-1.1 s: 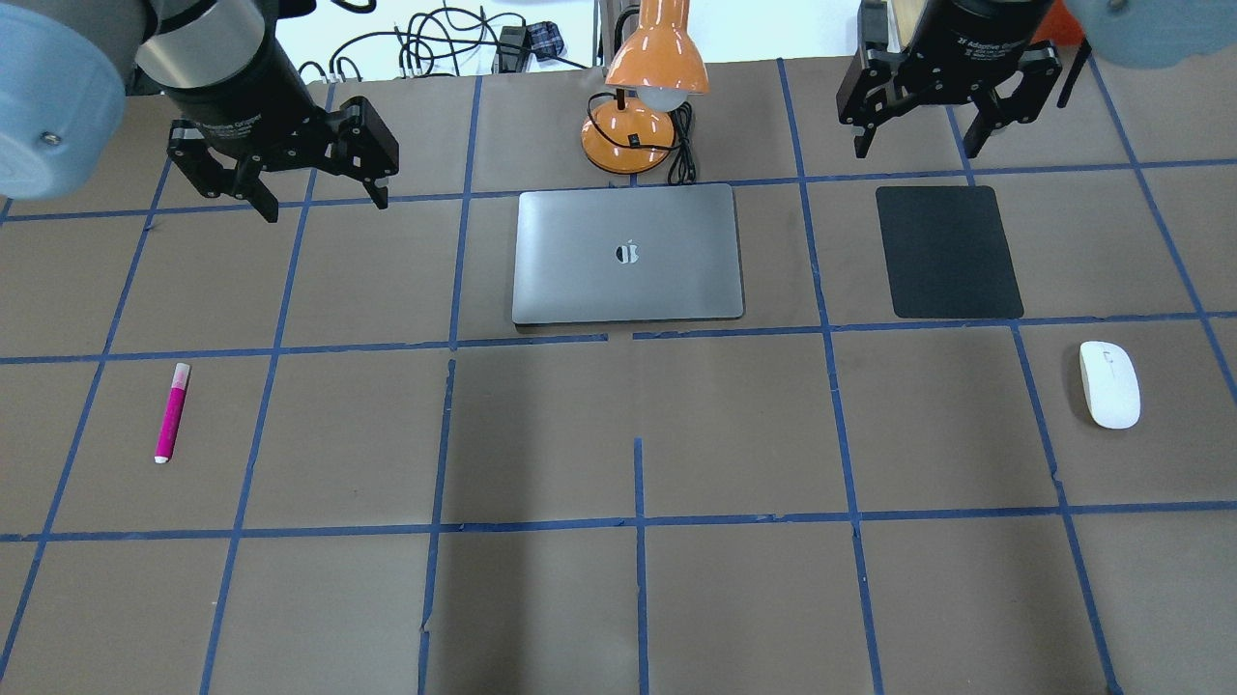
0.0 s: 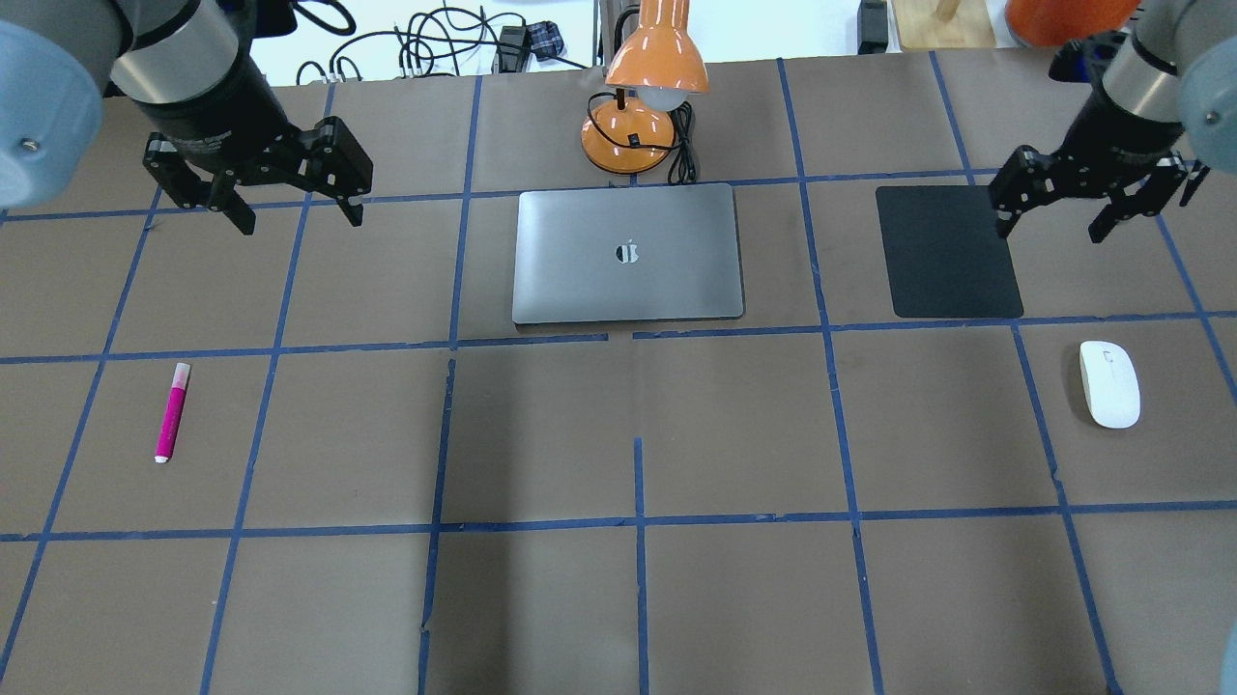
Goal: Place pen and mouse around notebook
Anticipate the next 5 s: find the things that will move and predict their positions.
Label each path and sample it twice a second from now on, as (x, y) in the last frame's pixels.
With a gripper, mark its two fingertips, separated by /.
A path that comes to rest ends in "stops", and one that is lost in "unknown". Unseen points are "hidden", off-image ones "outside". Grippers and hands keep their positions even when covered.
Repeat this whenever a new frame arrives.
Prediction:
pink pen: (172, 413) (172, 413) (172, 413) (172, 413) (174, 413) (182, 408) (239, 393) (415, 375) (545, 383) (607, 401) (636, 409)
white computer mouse: (1109, 384) (1109, 384) (1109, 384) (1109, 384) (1109, 385) (1115, 361) (1085, 297) (993, 222) (958, 221) (942, 236) (936, 241)
robot's left gripper: (253, 231)/(351, 223) (183, 325)/(264, 319) (142, 402)/(211, 406) (142, 413)/(205, 417) (164, 416)/(195, 417) (173, 413)/(185, 412) (249, 389)/(261, 384) (413, 374)/(423, 364) (555, 393)/(559, 380) (608, 416)/(608, 404) (638, 417)/(639, 405)
robot's right gripper: (1005, 237)/(1091, 241) (1085, 324)/(1166, 330) (1077, 363)/(1155, 366) (1069, 373)/(1144, 375) (1069, 376)/(1142, 377) (1086, 364)/(1135, 363) (1053, 266)/(1102, 264) (957, 213)/(1002, 210) (929, 215)/(973, 214) (918, 229)/(961, 229) (905, 224)/(970, 223)

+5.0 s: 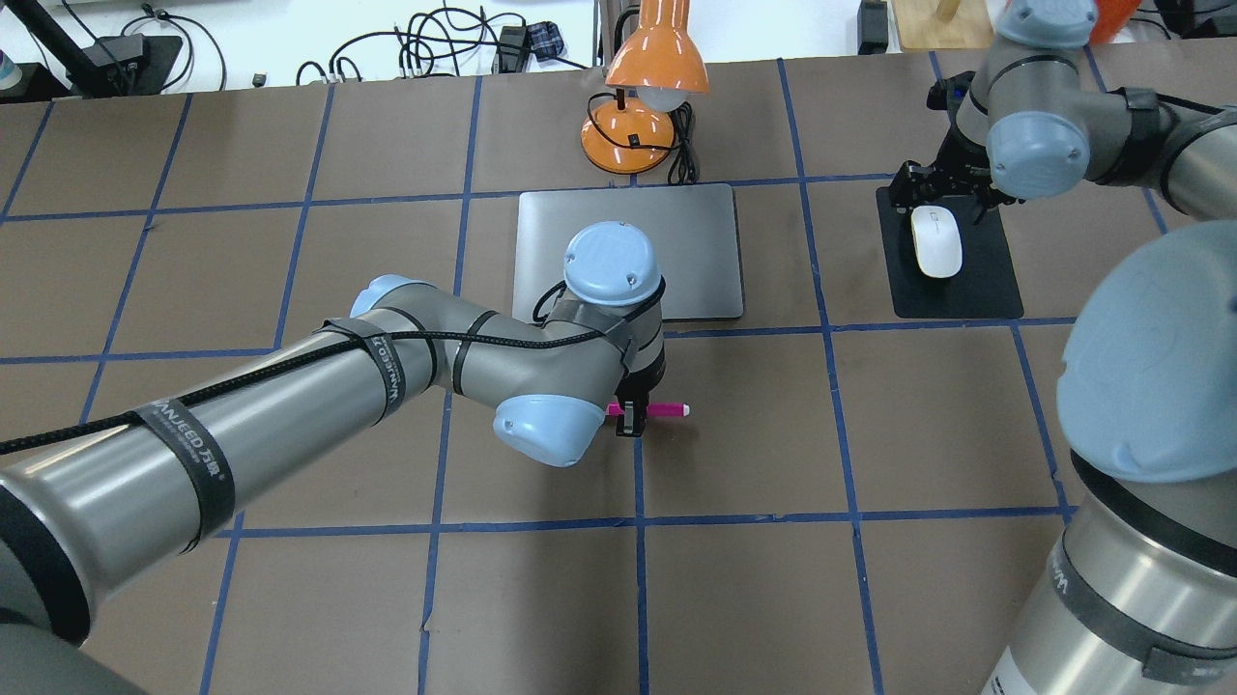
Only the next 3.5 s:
robot's left gripper: (638, 417)/(639, 405) (635, 422)/(639, 380) (567, 404)/(610, 341) (404, 366)/(491, 329) (291, 360)/(392, 344) (265, 330)/(366, 309) (265, 265)/(365, 243) (268, 254)/(366, 235)
robot's right gripper: (904, 222)/(970, 221) (912, 184)/(986, 180) (920, 149)/(1012, 141) (874, 151)/(975, 143) (855, 153)/(956, 151) stops

